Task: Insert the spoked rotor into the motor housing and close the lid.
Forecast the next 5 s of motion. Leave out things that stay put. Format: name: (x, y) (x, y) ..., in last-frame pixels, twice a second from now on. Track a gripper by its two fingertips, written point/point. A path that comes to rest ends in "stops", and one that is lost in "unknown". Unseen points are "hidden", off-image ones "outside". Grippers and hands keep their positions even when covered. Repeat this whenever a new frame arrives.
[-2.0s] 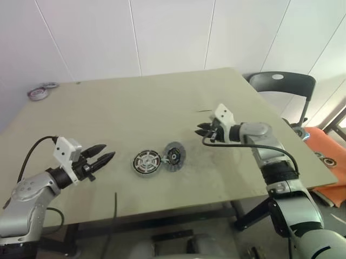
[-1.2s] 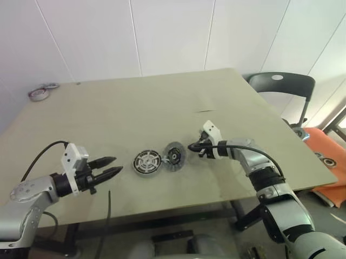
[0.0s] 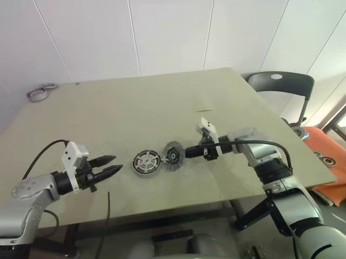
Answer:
round grey motor lid: (174, 156) (165, 155) (156, 155) (150, 156) (147, 161) stops
left gripper: (116, 156)/(123, 165) (115, 156)/(122, 164) (113, 155)/(120, 163) (111, 155)/(119, 163) stops
right gripper: (184, 151)/(184, 156) (171, 151)/(171, 156) (157, 152)/(157, 156) (145, 154)/(145, 157) (139, 156)/(138, 158) (133, 162)/(132, 164) (136, 156)/(135, 158) (142, 146)/(141, 147) (140, 148)/(139, 157) (140, 149)/(137, 169) (141, 150)/(136, 173)

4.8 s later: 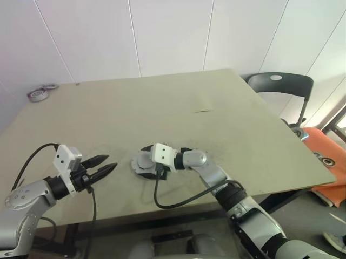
round grey motor lid: (146, 162) (146, 162) (146, 162) (146, 162) (146, 162) (146, 163) (144, 163) (141, 163) (141, 163) (140, 163) (138, 164)
left gripper: (109, 155)/(117, 163) (110, 154)/(118, 162) (110, 154)/(118, 161) (110, 154)/(118, 161) (110, 153)/(118, 161) (110, 154)/(118, 161) (109, 155)/(117, 163) (106, 158)/(114, 166) (104, 158)/(112, 166) stops
right gripper: (141, 150)/(137, 174) (141, 150)/(135, 172) (143, 149)/(134, 169) (144, 148)/(137, 169) (144, 151)/(138, 170) (143, 151)/(136, 168) (141, 151)/(134, 169) (137, 151)/(131, 168) (136, 151)/(131, 169) (134, 151)/(130, 170) (133, 152)/(128, 170)

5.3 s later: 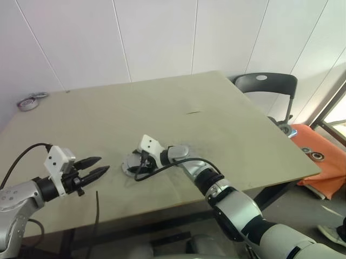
left gripper: (102, 158)/(110, 166) (102, 155)/(110, 163) (113, 148)/(121, 156) (123, 147)/(131, 154) (129, 152)/(136, 158) (135, 152)/(142, 158) (136, 152)/(142, 158) (136, 152)/(142, 158) (137, 152)/(143, 159) stops

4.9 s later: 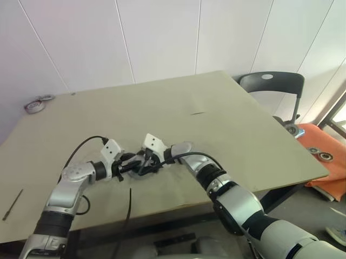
left gripper: (136, 154)/(141, 161) (138, 154)/(143, 161) (138, 154)/(143, 161) (123, 143)/(129, 148) (104, 148)/(110, 153) (109, 153)/(116, 159) (123, 153)/(129, 158) (135, 153)/(140, 159) (136, 156)/(138, 159) stops

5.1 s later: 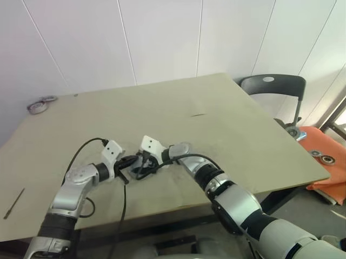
left gripper: (137, 156)/(138, 158) (137, 158)/(138, 159) (138, 158)/(139, 159) (138, 156)/(139, 158) (138, 155)/(139, 156) (138, 153)/(139, 155) (137, 159)/(138, 161) (134, 166)/(135, 168) (134, 162)/(135, 164) stops
right gripper: (136, 154)/(131, 171) (137, 151)/(131, 171) (139, 154)/(135, 174) (145, 152)/(141, 171) (150, 154)/(147, 172) (158, 157)/(155, 174) (163, 156)/(159, 170) (163, 155)/(159, 169) (161, 153)/(157, 161) (157, 157)/(154, 157) (155, 174)/(146, 170)

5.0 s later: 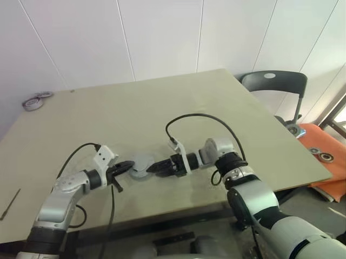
round grey motor lid: (141, 165) (139, 166) (135, 166) (132, 164) (133, 164) (133, 164) (132, 164) (132, 164) (132, 164) (130, 163) (129, 163)
left gripper: (134, 161)/(135, 163) (132, 163)/(133, 165) (132, 164)/(134, 166) (133, 163)/(134, 165) (134, 162)/(135, 164) (134, 162)/(135, 163) (134, 161)/(135, 162) (133, 161)/(134, 162) (133, 160)/(134, 162) (126, 161)/(127, 162) (107, 153)/(109, 155)
right gripper: (155, 174)/(146, 170) (150, 172)/(140, 169) (148, 170)/(135, 166) (146, 167)/(134, 162) (144, 169)/(136, 166) (142, 168)/(138, 167) (142, 166)/(139, 165) (141, 166)/(139, 164) (141, 165)/(139, 163) (140, 162)/(138, 161) (139, 161)/(136, 160)

